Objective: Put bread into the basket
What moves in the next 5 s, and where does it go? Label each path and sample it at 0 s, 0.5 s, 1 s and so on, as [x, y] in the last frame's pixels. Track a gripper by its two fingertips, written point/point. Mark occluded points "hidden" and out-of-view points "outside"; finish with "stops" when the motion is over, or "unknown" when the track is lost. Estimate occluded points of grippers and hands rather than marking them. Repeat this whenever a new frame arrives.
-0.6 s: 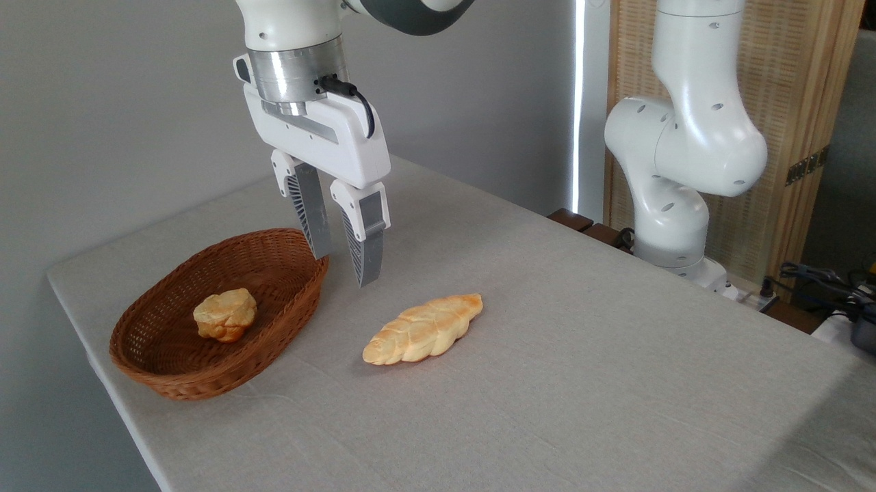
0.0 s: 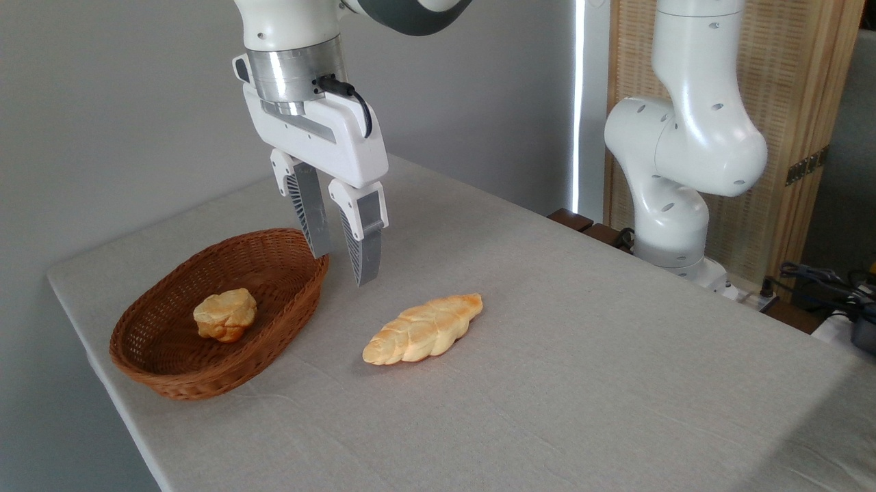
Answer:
long braided bread: [423, 329] [423, 329] [423, 329] [423, 329] [423, 329] [423, 329] [423, 330] [423, 331] [420, 331] [357, 299] [281, 278]
white gripper with grey fingers: [319, 258]/[361, 286] [345, 278]/[386, 306] [372, 298]/[411, 327] [394, 315]/[432, 344] [401, 318]/[433, 347] [405, 319]/[438, 349] [407, 321]/[439, 351] [408, 323]/[439, 353] [409, 325]/[433, 347] [346, 287]/[374, 313] [268, 266]/[304, 291]

